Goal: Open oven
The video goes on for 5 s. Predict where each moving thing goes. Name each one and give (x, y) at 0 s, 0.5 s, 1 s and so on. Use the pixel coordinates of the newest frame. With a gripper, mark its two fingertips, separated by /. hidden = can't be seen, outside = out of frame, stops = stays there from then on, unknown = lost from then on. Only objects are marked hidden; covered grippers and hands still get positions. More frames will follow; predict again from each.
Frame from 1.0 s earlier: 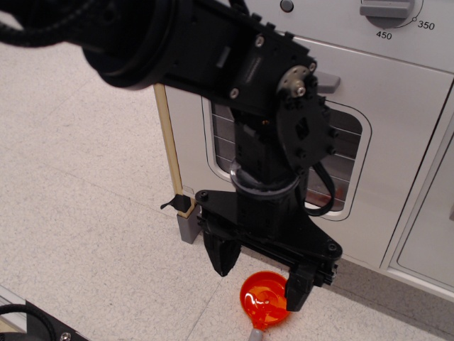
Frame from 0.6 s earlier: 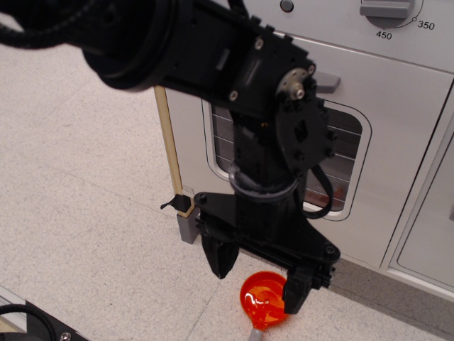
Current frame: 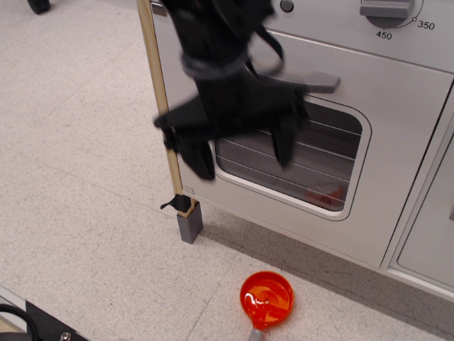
white oven door with window and gray handle: (297, 137) (297, 137) (297, 137) (297, 137) (297, 137) (289, 154) (286, 161) (293, 151) (293, 151) (289, 157) (275, 172)
black robot gripper: (209, 178)/(284, 166) (204, 144)/(249, 98) (227, 122)/(252, 73) (245, 112)/(267, 64) (254, 116)/(274, 70) (241, 134)/(269, 87) (241, 139)/(282, 98) (276, 110)/(323, 67) (299, 94)/(336, 45) (299, 120)/(333, 70) (274, 149)/(315, 99)

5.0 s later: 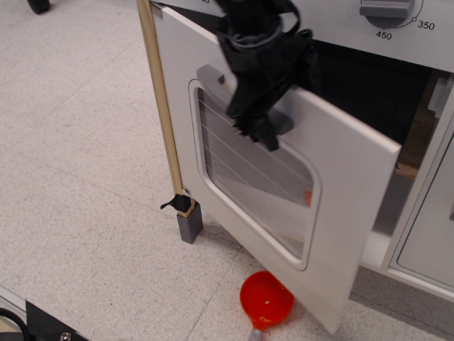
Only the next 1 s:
white oven door with window and gray handle: (275, 172) (231, 182) (188, 193)
black robot gripper: (274, 149)/(315, 99) (206, 166)/(259, 133) (137, 182)/(203, 166)

